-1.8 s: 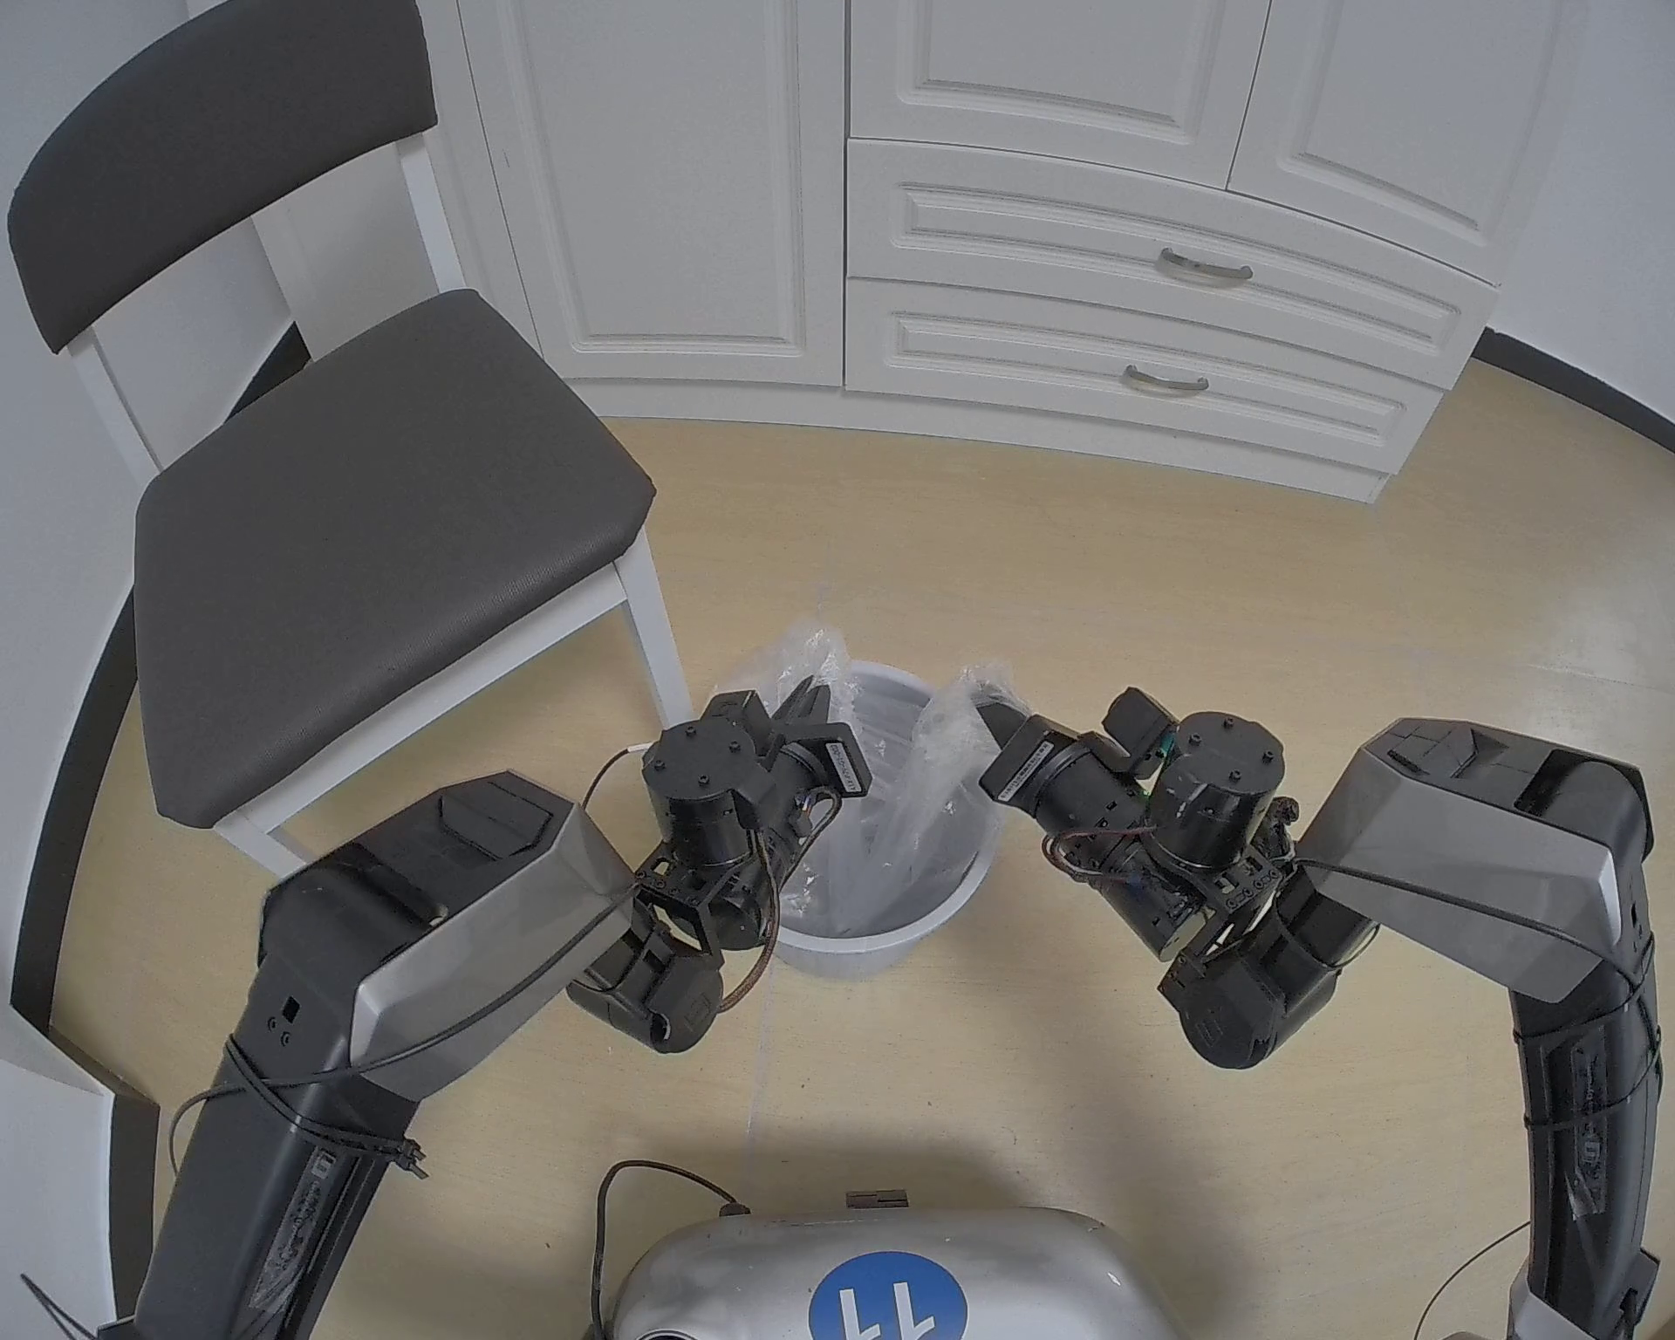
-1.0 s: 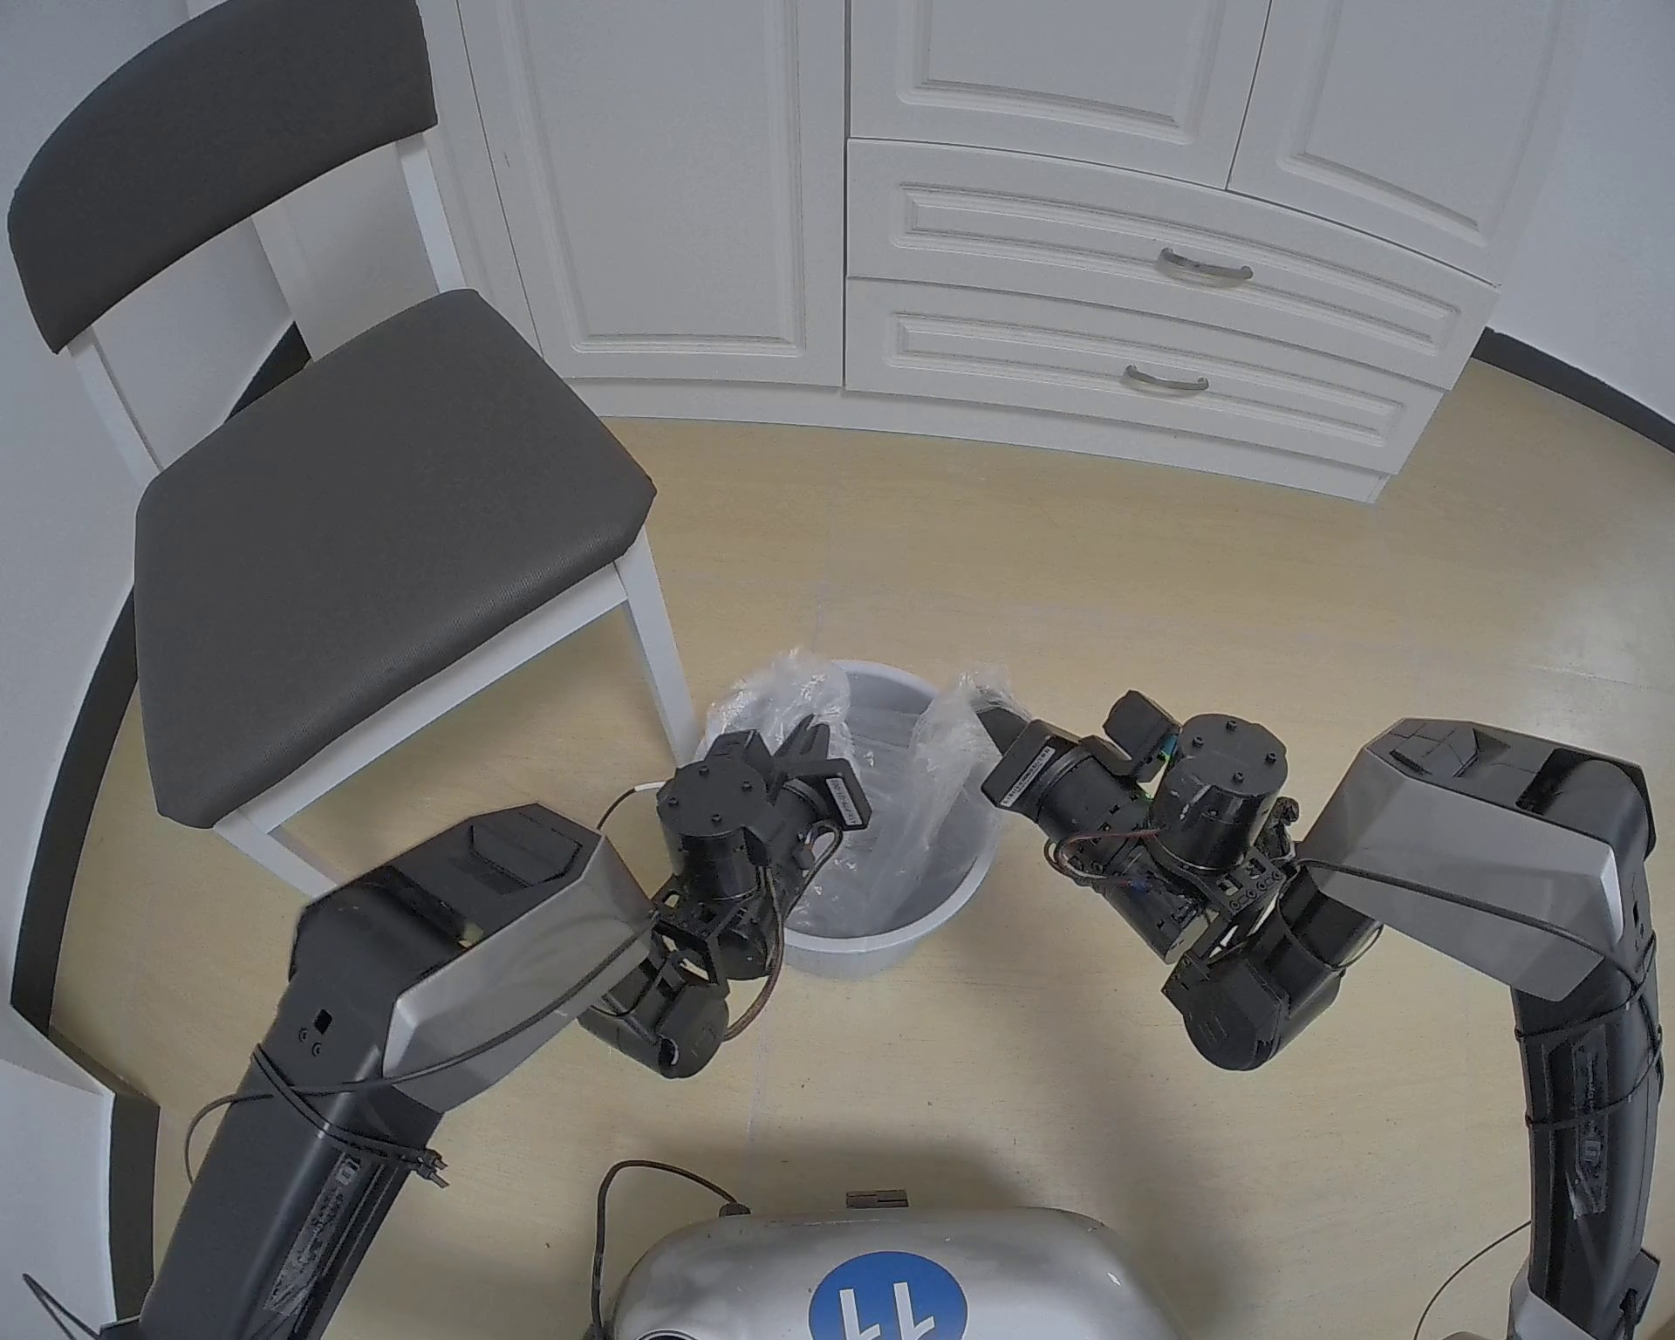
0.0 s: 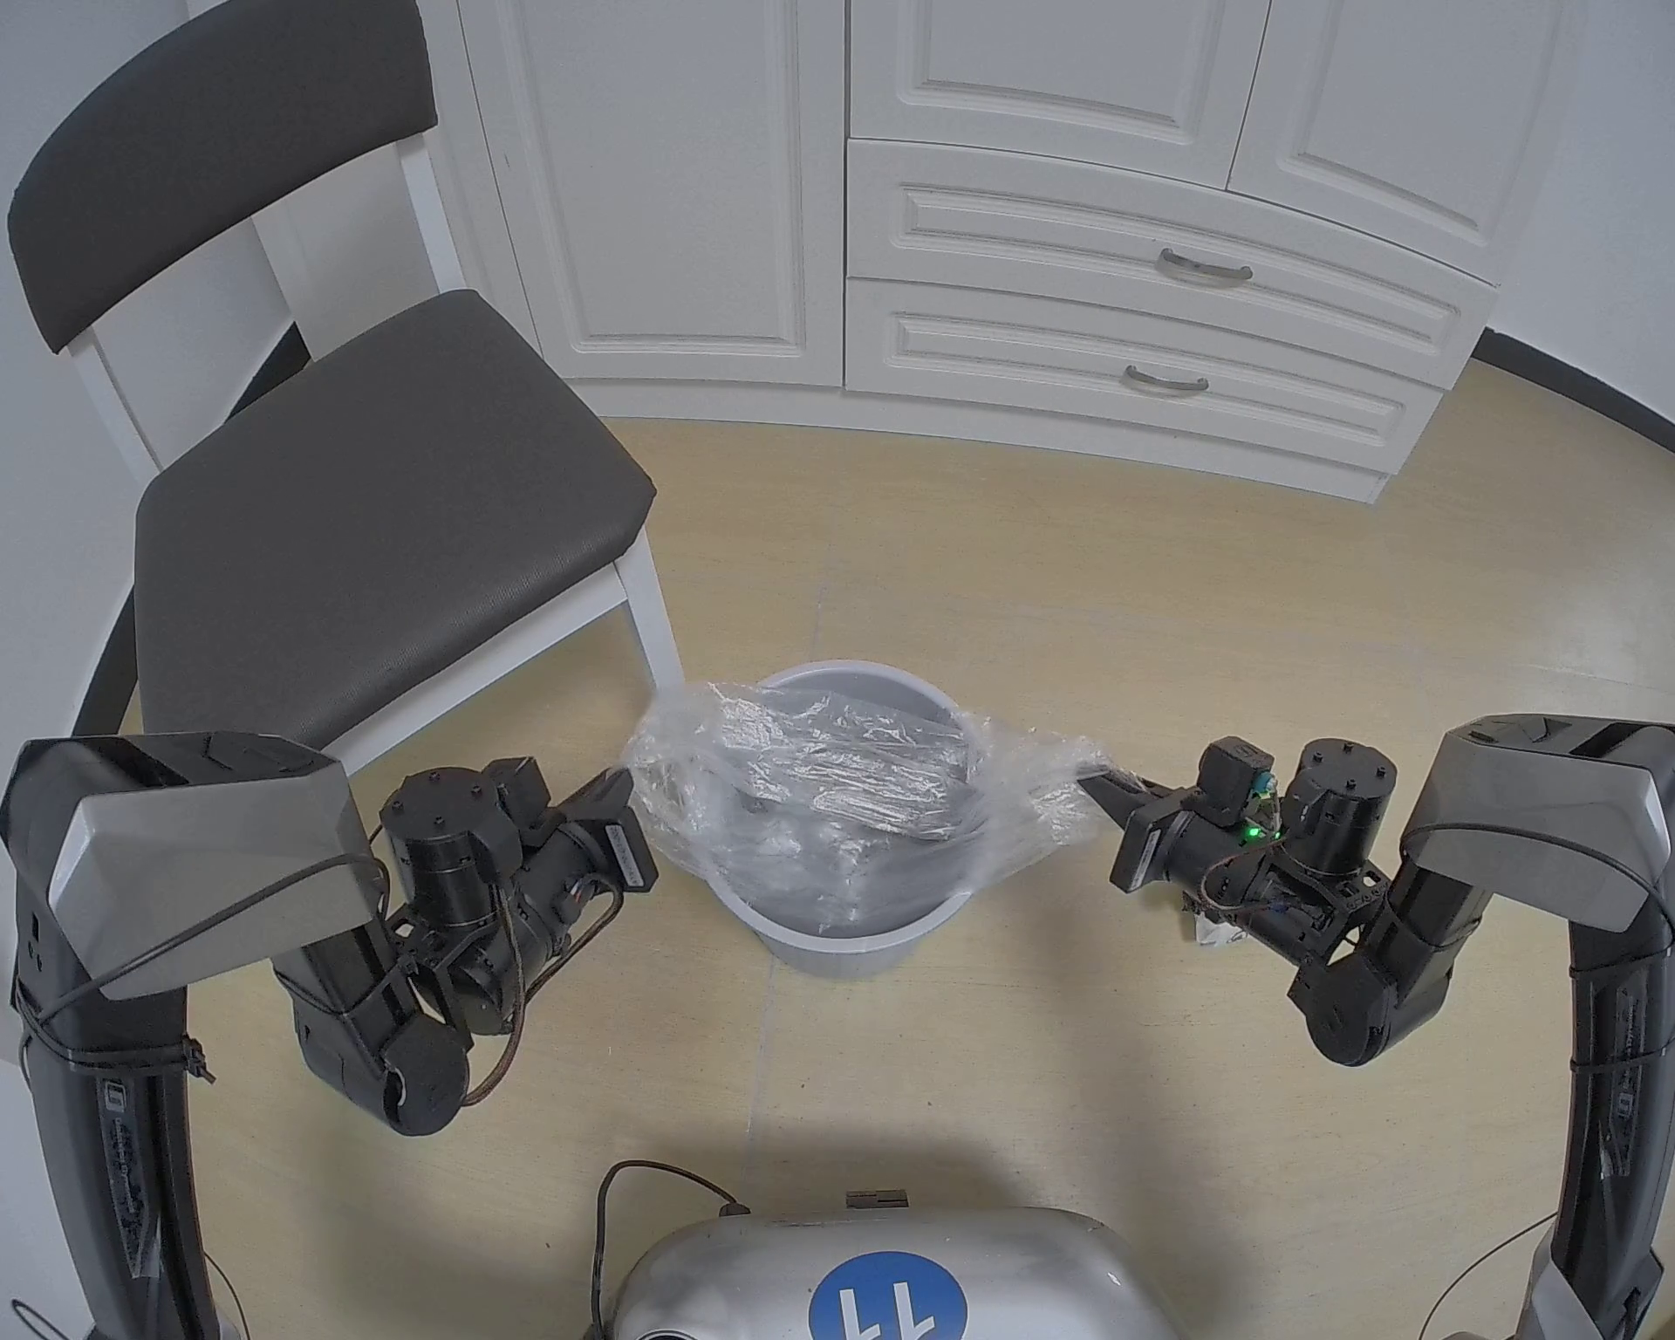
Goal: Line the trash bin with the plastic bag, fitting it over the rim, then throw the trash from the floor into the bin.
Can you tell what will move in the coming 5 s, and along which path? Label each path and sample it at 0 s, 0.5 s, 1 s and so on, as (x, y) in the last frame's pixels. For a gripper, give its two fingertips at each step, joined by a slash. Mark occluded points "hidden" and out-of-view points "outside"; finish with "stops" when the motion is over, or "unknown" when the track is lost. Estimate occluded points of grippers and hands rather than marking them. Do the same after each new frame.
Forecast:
clear plastic bag: (858, 801) (853, 809) (853, 806) (856, 827) (851, 853) (848, 892) (843, 892) (849, 851) (851, 853) (853, 866) (854, 875)
robot's left gripper: (614, 778)/(621, 777) (550, 794)/(556, 794) (526, 782)/(533, 783) (533, 826)/(539, 827) (514, 881)/(520, 883) (520, 941)/(526, 944) (521, 919)/(527, 921) (544, 849)/(551, 850) (552, 909)/(559, 911) (560, 872)/(566, 874) (598, 861)/(605, 862)
robot's right gripper: (1084, 773)/(1088, 771) (1133, 807)/(1137, 805) (1161, 831)/(1165, 828) (1166, 859)/(1170, 855) (1171, 898)/(1176, 893) (1161, 938)/(1165, 933) (1141, 933)/(1144, 928) (1146, 855)/(1150, 851) (1137, 896)/(1142, 892) (1121, 877)/(1126, 873) (1079, 864)/(1084, 861)

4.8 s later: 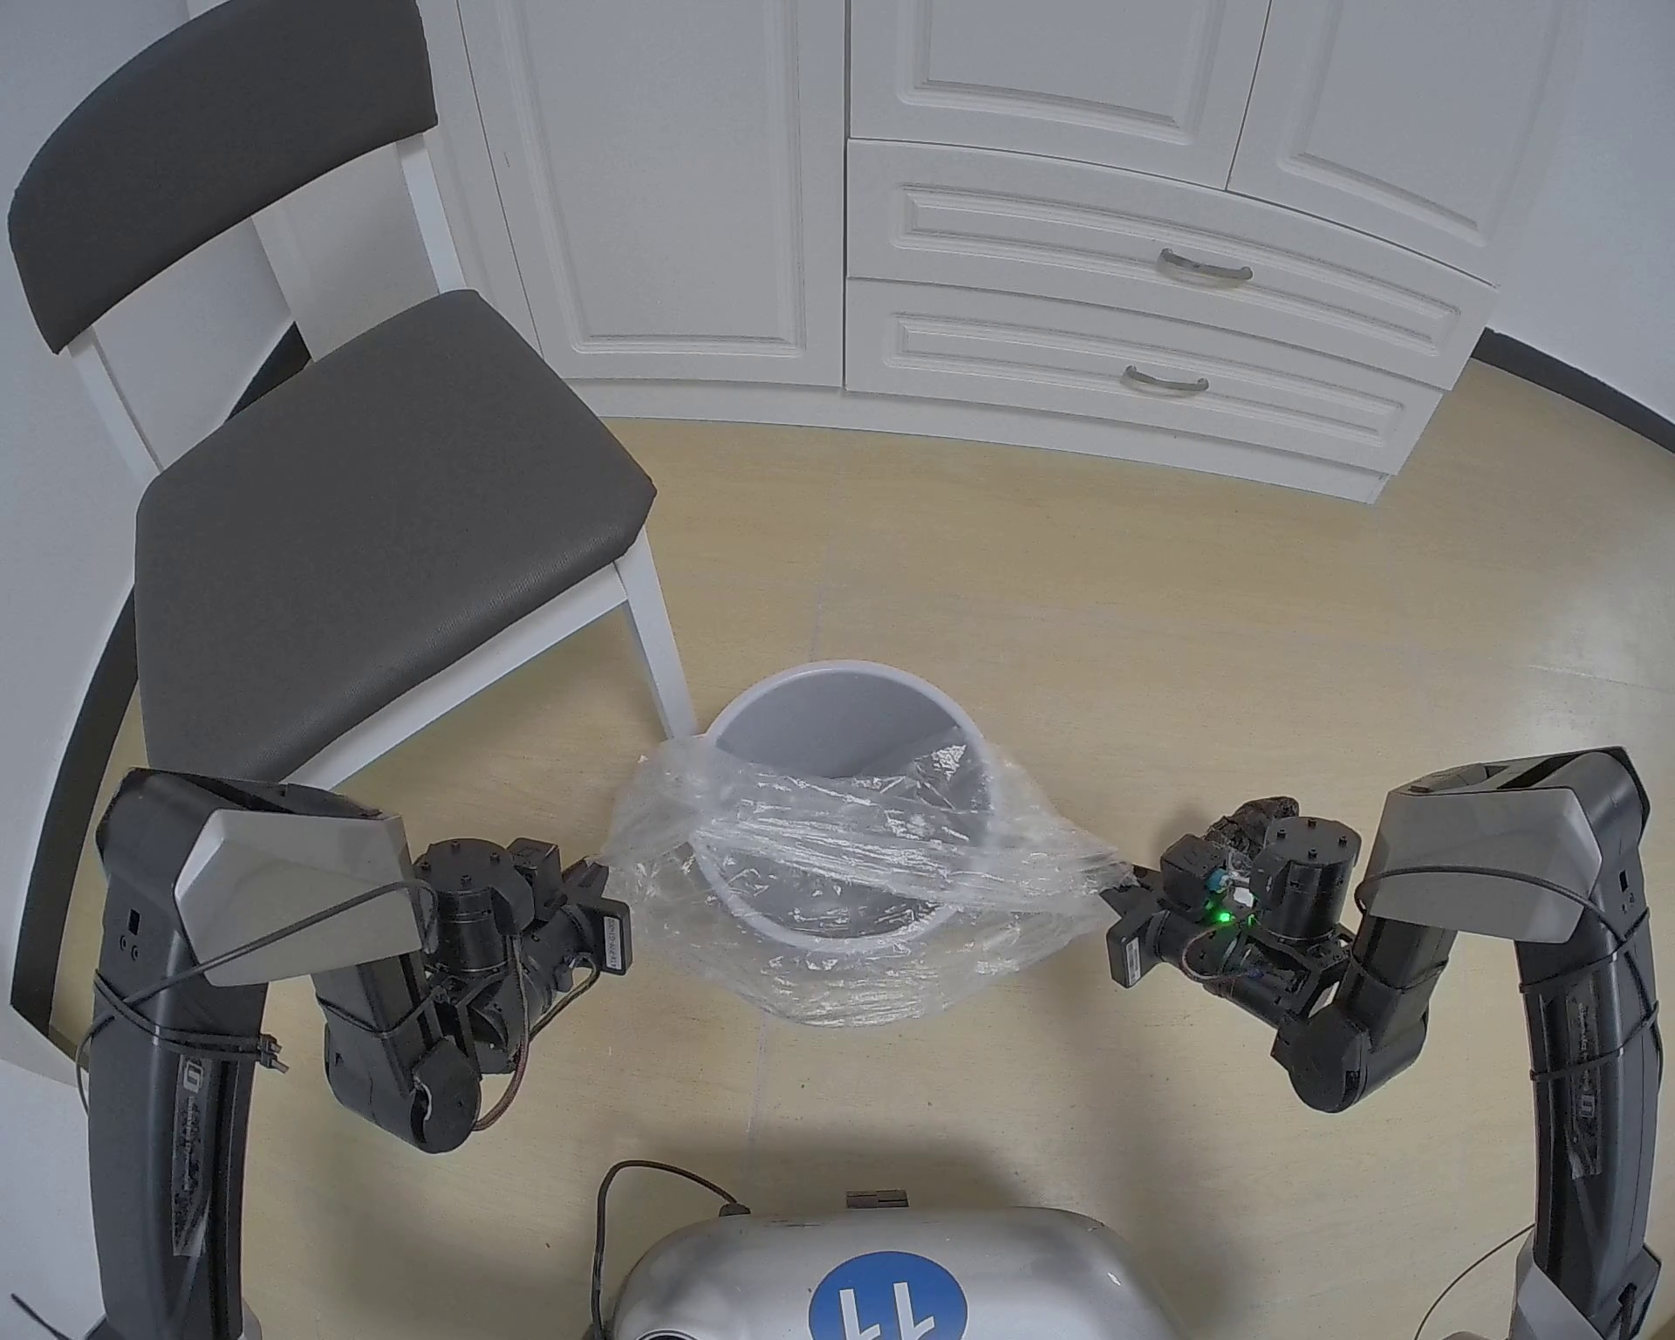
robot's left gripper: (591, 866)/(597, 867) (621, 866)/(627, 867) (613, 900)/(620, 902) (605, 909)/(612, 911) (556, 944)/(562, 947) (535, 936)/(541, 938) (531, 928)/(538, 930) (559, 902)/(566, 905) (565, 884)/(572, 886) (518, 876)/(636, 913) (526, 855)/(643, 888)
robot's right gripper: (1091, 869)/(1096, 865) (1067, 868)/(1072, 865) (1050, 888)/(1130, 832) (1066, 867)/(1152, 804) (1086, 906)/(1157, 854) (1164, 889)/(1207, 852) (1197, 860)/(1239, 823) (1138, 779)/(1213, 704) (1047, 703)/(1171, 620) (849, 1041)/(942, 898) (819, 1050)/(899, 920)

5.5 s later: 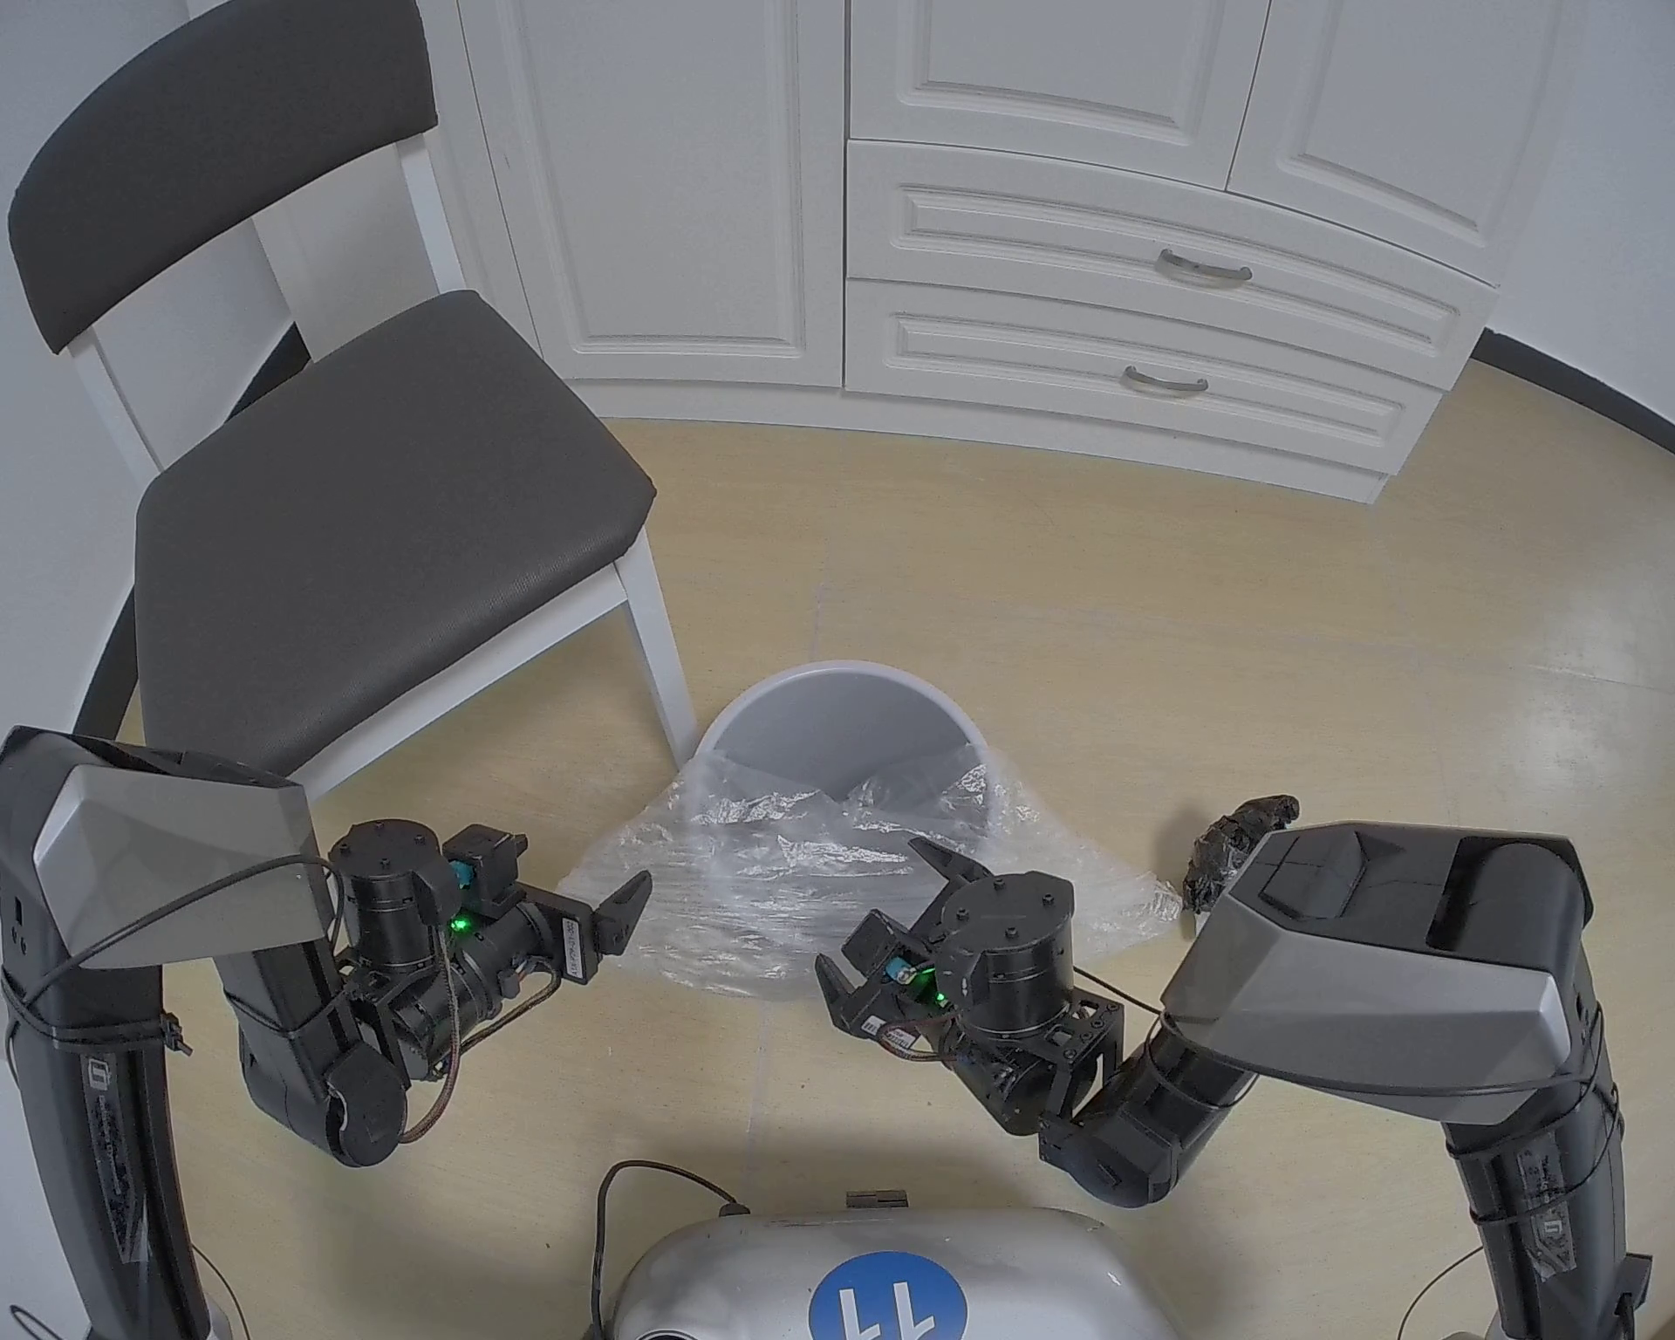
clear plastic bag: (856, 877) (856, 872) (854, 861) (853, 862) (853, 864) (853, 864) (848, 842) (841, 814) (840, 815) stops
robot's left gripper: (522, 846)/(641, 879) (512, 823)/(633, 857) (508, 814)/(630, 847) (507, 812)/(629, 846) (508, 812)/(630, 845) (503, 805)/(626, 837) (502, 805)/(624, 837) (502, 805)/(625, 837) (508, 811)/(630, 844) (511, 815)/(632, 848) (505, 828)/(624, 850)
robot's right gripper: (828, 956)/(916, 847) (834, 901)/(929, 802) (847, 824)/(955, 723) (840, 823)/(948, 724) (840, 884)/(937, 789) (837, 817)/(944, 724) (872, 781)/(898, 759) (879, 689)/(884, 685) (894, 641)/(900, 637) (905, 760)/(910, 756) (929, 703)/(933, 699)

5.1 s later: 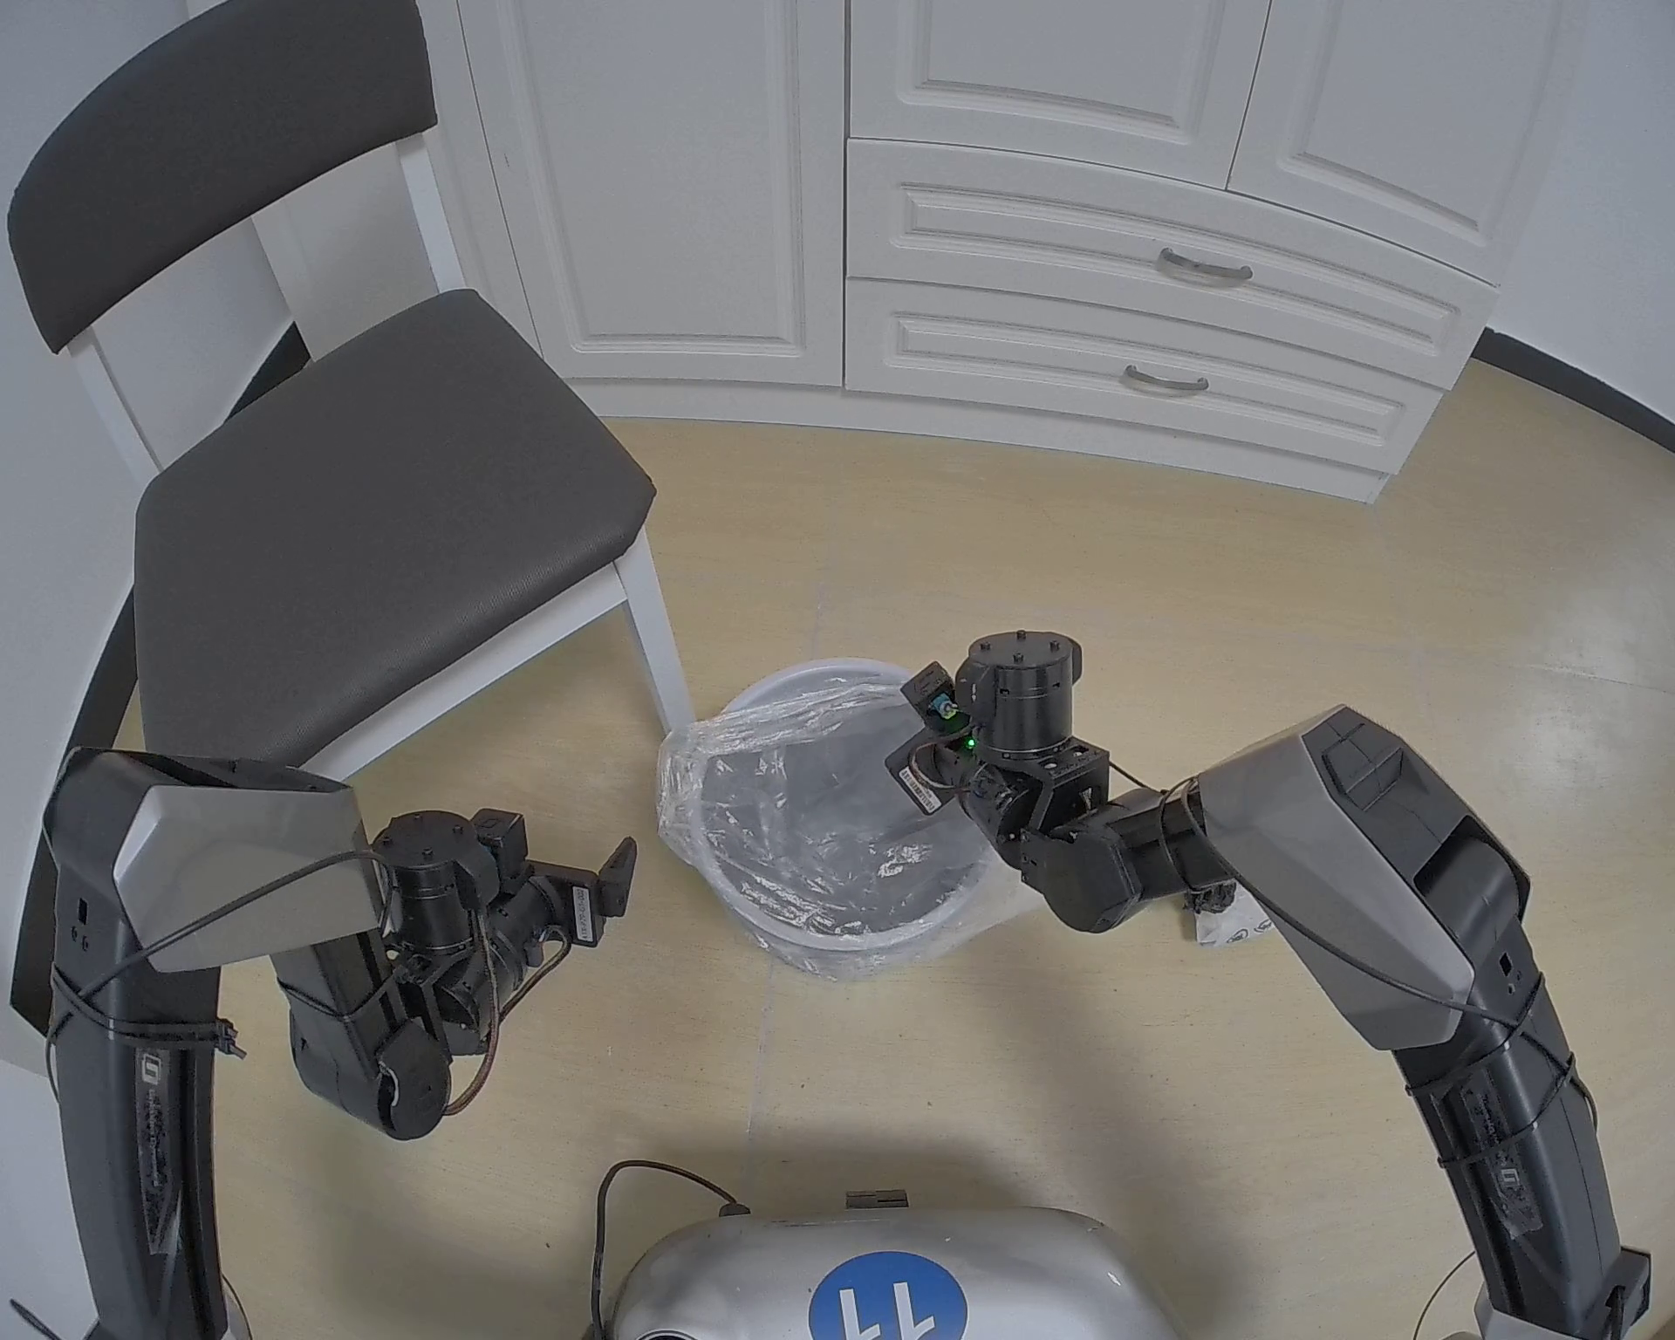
clear plastic bag: (845, 824) (842, 815) (843, 793) (843, 797) (849, 798) (854, 799) (855, 801) (853, 802) (855, 803) (858, 809) (879, 820)
robot's left gripper: (506, 828)/(624, 847) (505, 827)/(623, 842) (496, 798)/(616, 811) (499, 793)/(622, 806) (556, 773)/(684, 787) (625, 729)/(747, 744) (626, 732)/(744, 746) (578, 693)/(691, 700) (582, 680)/(695, 681) (602, 702)/(716, 704) (618, 731)/(732, 736)
robot's right gripper: (928, 700)/(933, 696) (902, 672)/(907, 668) (902, 606)/(908, 603) (836, 634)/(951, 579) (881, 746)/(1003, 701) (967, 731)/(1088, 738) (976, 719)/(1091, 732) (978, 698)/(1087, 719) (986, 673)/(1088, 705) stops

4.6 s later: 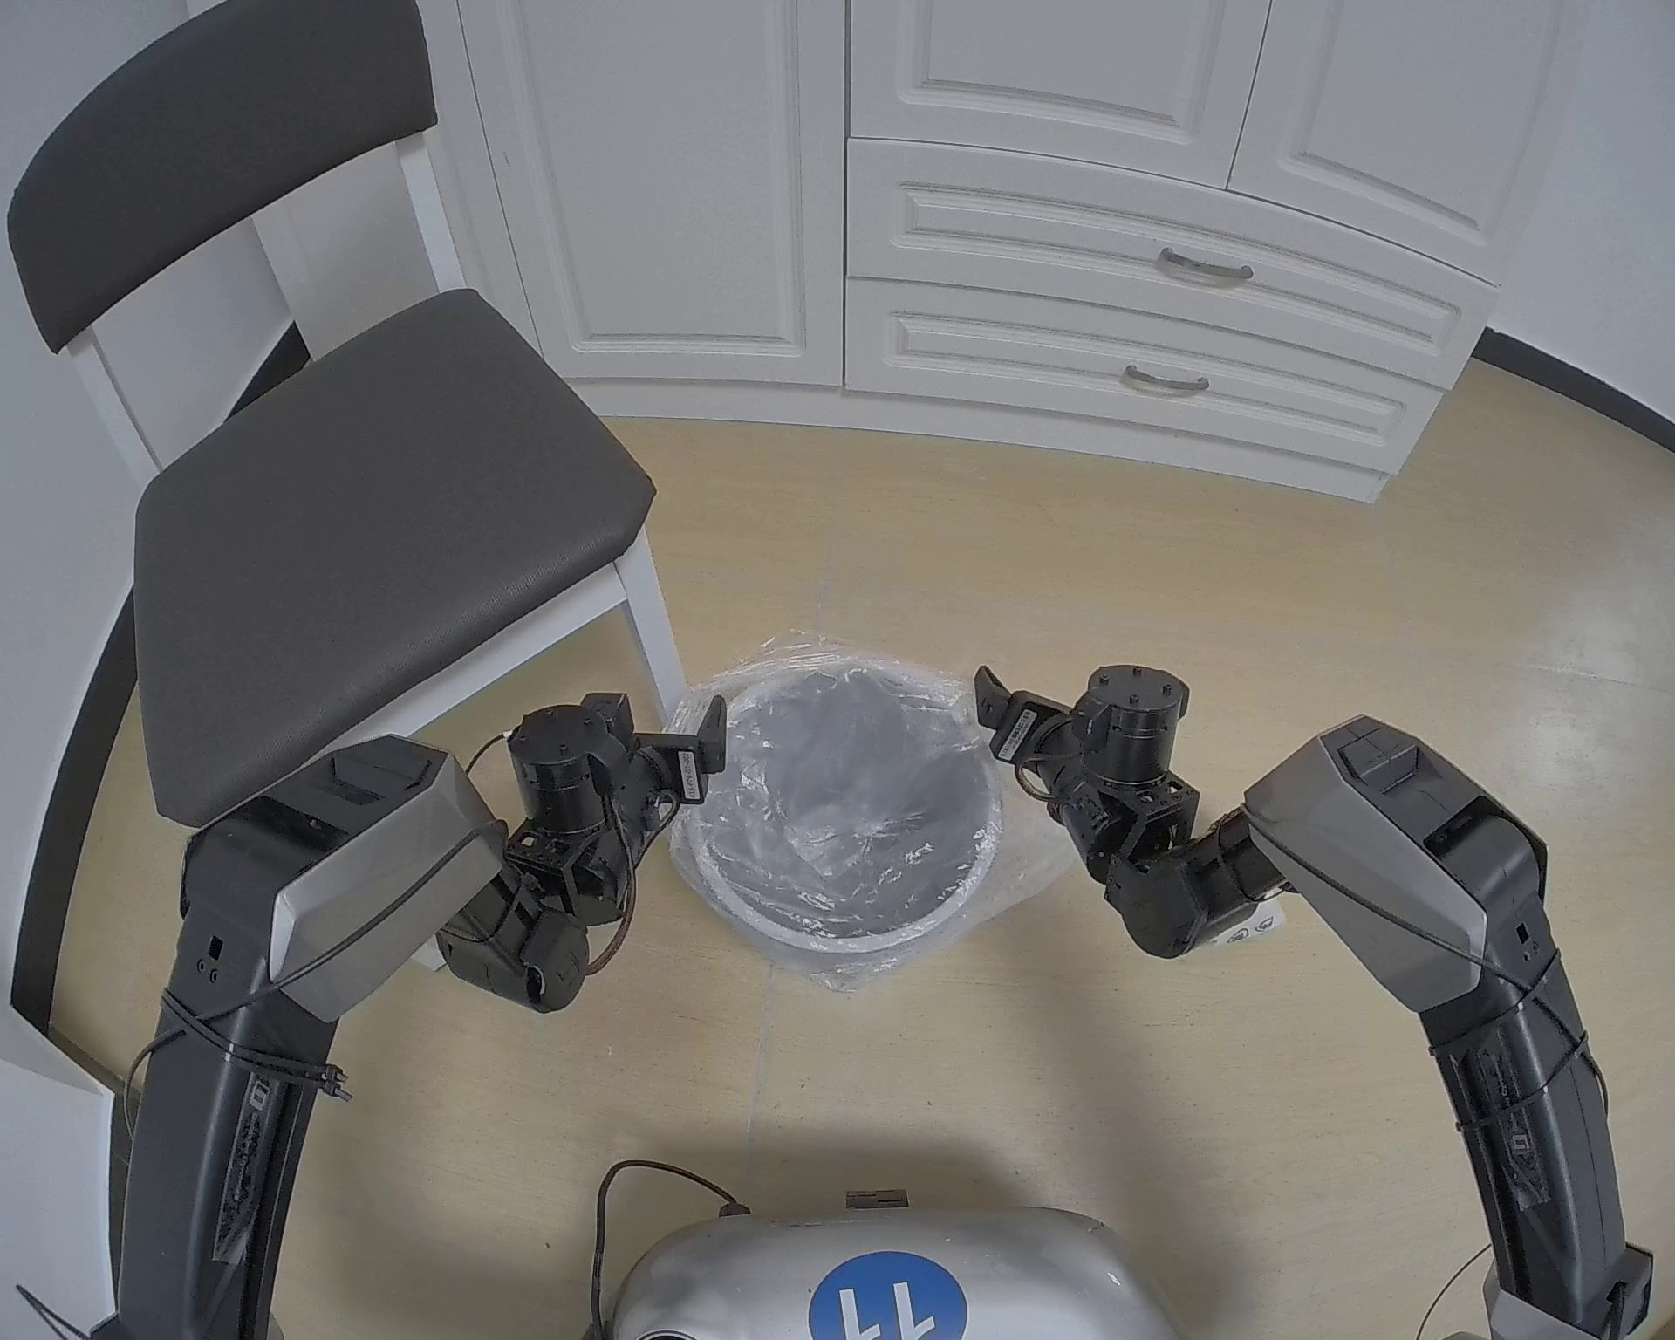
clear plastic bag: (858, 811) (885, 822) (929, 835) (935, 840) stops
light grey trash bin: (843, 817) (879, 822) (942, 843) stops
robot's left gripper: (601, 706)/(714, 708) (629, 742)/(744, 749) (611, 726)/(726, 731) (630, 763)/(744, 772) (633, 757)/(748, 766) (642, 744)/(758, 751) (645, 740)/(761, 747) (643, 775)/(756, 783) (654, 837)/(765, 853) (640, 828)/(758, 858) (682, 892)/(790, 958)
robot's right gripper: (989, 673)/(1085, 708) (993, 674)/(1088, 709) (1013, 656)/(1109, 691) (1092, 666)/(1196, 686) (1055, 714)/(1157, 729) (1033, 700)/(1129, 727) (1037, 677)/(1131, 710) (1063, 653)/(1153, 690) (1075, 634)/(1166, 673) (1094, 659)/(1193, 683) (1103, 677)/(1203, 696)

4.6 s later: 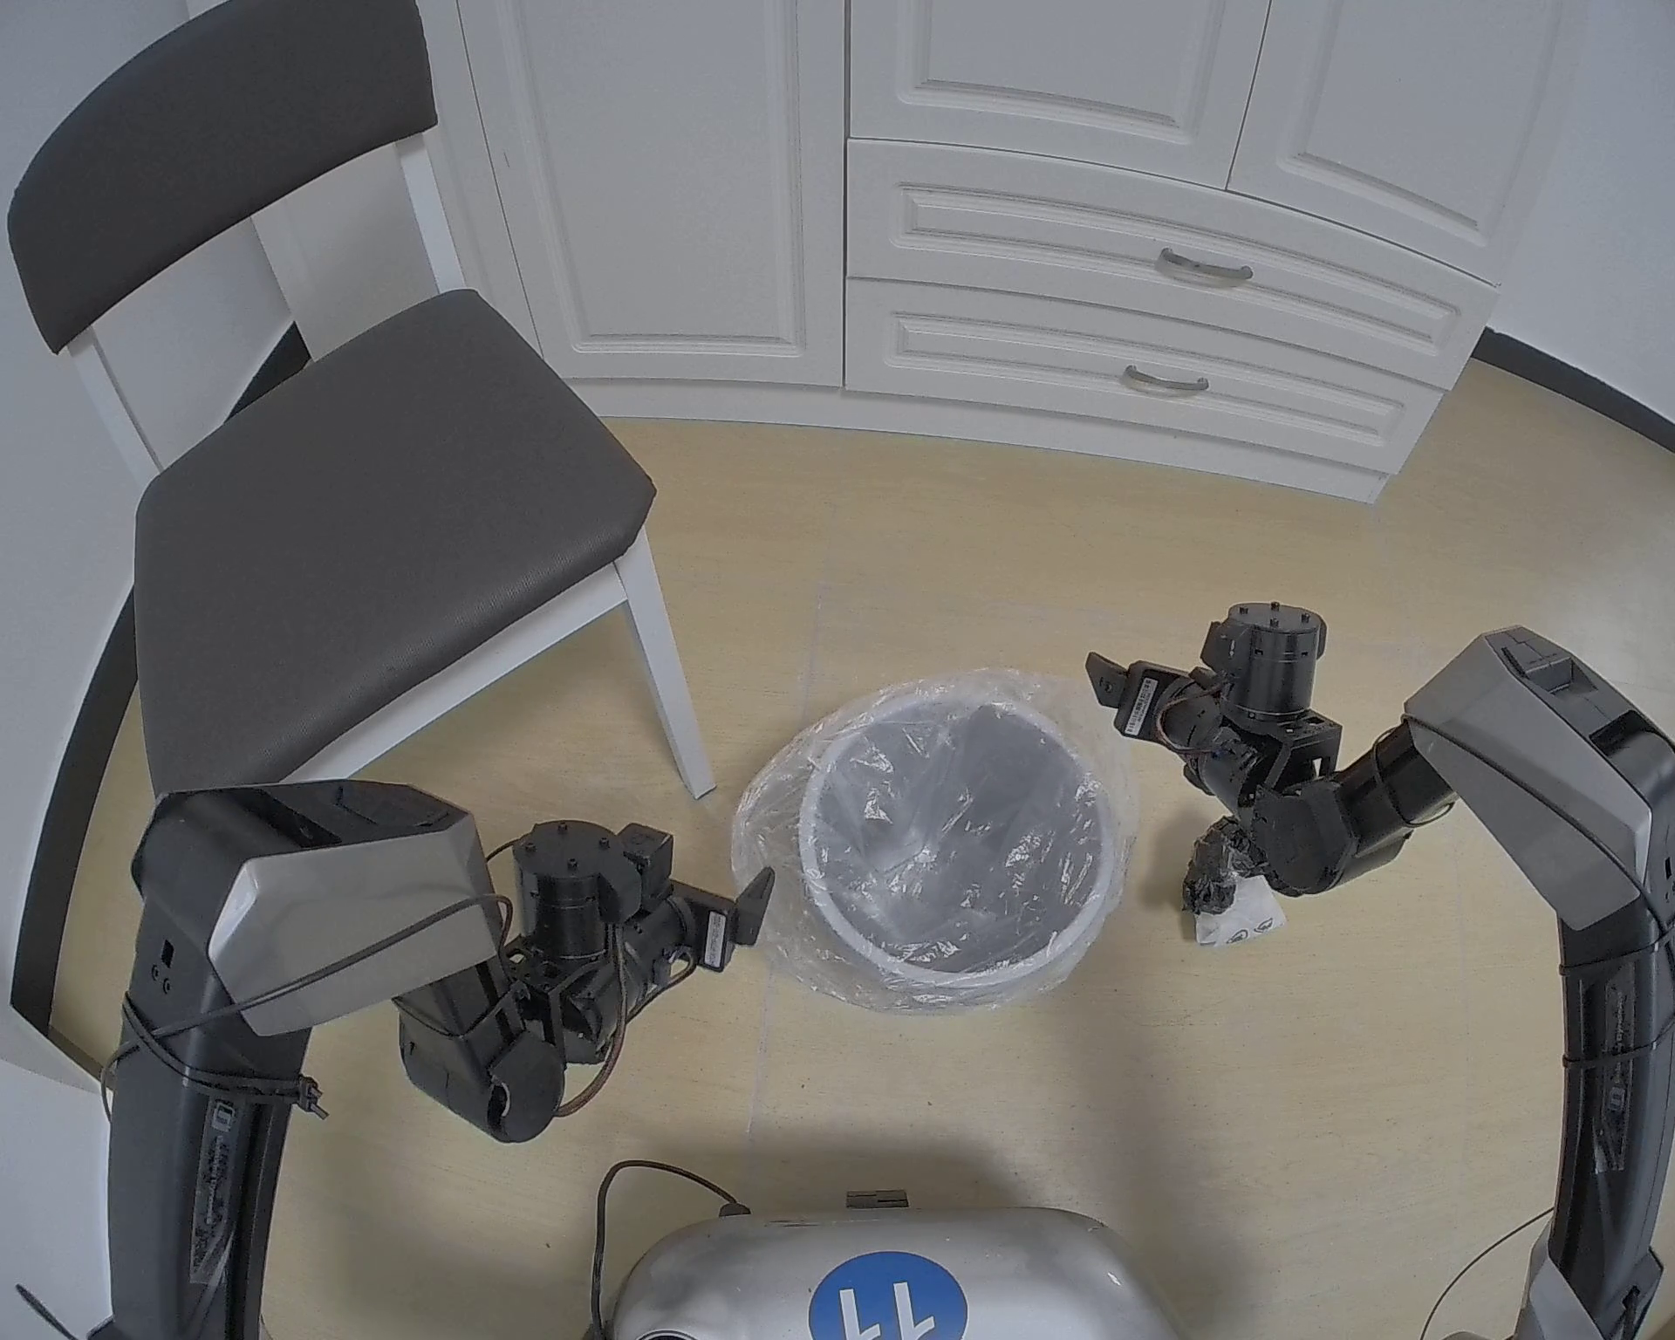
robot's left gripper: (644, 836)/(762, 874) (695, 892)/(801, 956) (721, 908)/(823, 960) (710, 912)/(811, 963) (622, 875)/(732, 926) (613, 772)/(721, 797) (658, 777)/(761, 795) (631, 761)/(736, 776) (681, 790)/(783, 809) (677, 818)/(774, 837) (649, 835)/(746, 853)
robot's right gripper: (1097, 660)/(1197, 684) (1107, 678)/(1205, 696) (1105, 710)/(1201, 725) (1107, 733)/(1201, 746) (1109, 759)/(1203, 769) (1076, 806)/(1171, 812) (1061, 841)/(1156, 843) (1064, 851)/(1159, 850) (1067, 851)/(1162, 851) (1078, 855)/(1173, 852) (1088, 871)/(1182, 862)

